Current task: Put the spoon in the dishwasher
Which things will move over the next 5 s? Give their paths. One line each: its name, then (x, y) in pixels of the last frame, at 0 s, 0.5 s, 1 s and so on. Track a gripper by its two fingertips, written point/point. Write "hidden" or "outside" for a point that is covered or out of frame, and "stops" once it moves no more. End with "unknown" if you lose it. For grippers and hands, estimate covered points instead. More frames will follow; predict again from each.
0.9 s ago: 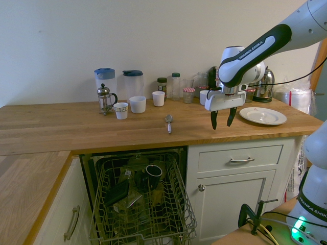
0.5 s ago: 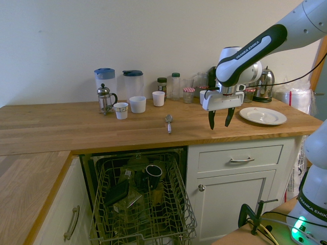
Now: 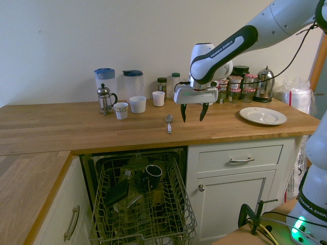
metal spoon with white handle: (169, 124) (169, 124) (169, 124) (169, 123) (169, 123) (170, 122) (170, 119) (175, 121) (182, 143) (178, 165) (174, 182)
robot gripper with black fingers: (184, 122)/(201, 121) (177, 123)/(193, 123) (170, 124)/(186, 124) (163, 125)/(179, 126) (165, 124)/(176, 125) (167, 124)/(173, 124) (169, 121)/(172, 121) (174, 122)/(178, 122) (181, 144)/(185, 144) (176, 166)/(180, 165) (172, 182)/(176, 182)

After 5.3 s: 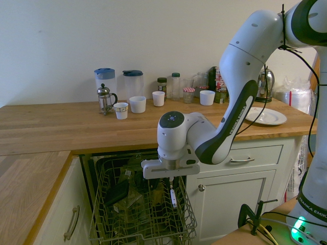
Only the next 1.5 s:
metal spoon with white handle: (172, 188) (168, 199) (168, 207) (167, 222)
robot gripper with black fingers: (170, 189)/(173, 188) (166, 200)/(170, 200) (166, 209)/(170, 208) (157, 211)/(178, 208)

